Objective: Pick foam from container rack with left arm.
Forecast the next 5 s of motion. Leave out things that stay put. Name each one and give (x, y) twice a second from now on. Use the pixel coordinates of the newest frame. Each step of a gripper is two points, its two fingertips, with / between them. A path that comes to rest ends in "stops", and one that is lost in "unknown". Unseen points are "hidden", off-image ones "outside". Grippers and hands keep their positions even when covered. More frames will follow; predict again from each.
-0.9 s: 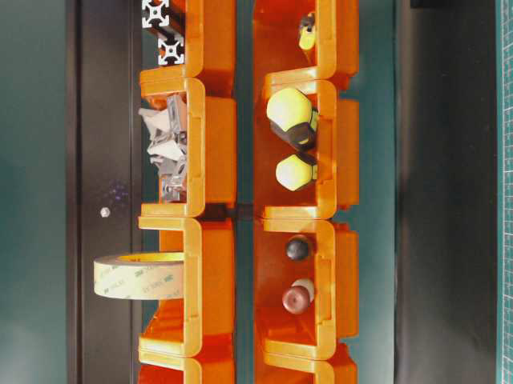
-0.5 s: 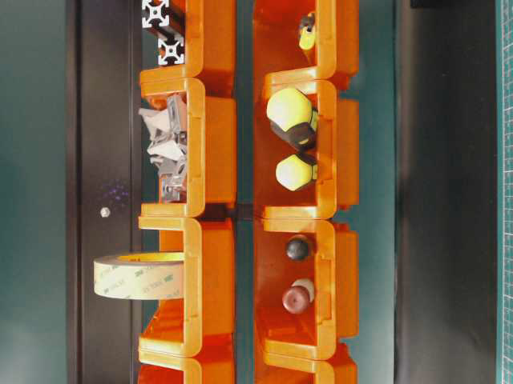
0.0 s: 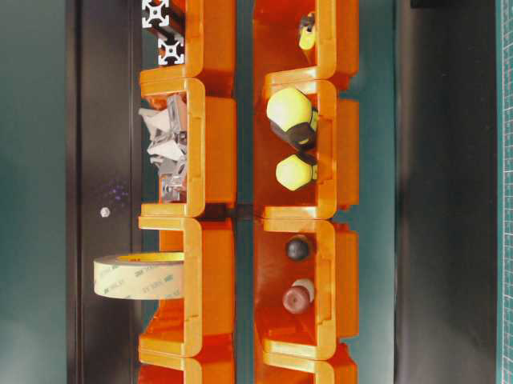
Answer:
roll of 3M foam tape: (146, 276) (146, 276) (146, 276) (146, 276) (146, 276) (145, 276) (93, 269) (28, 276) (74, 285) (184, 286) (295, 287)
black robot gripper: outside (0, 308)/(6, 318) (25, 287)/(80, 316) (55, 252)/(127, 289) (76, 235)/(139, 273) (96, 237)/(133, 265) (42, 243)/(51, 259) outside outside outside (366, 308)/(394, 336)

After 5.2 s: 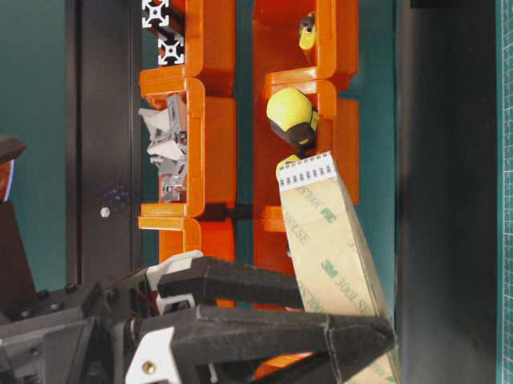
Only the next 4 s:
black robot gripper: (366, 308)/(394, 336) (401, 317)/(453, 377) (368, 335)/(413, 382) outside outside outside outside outside outside

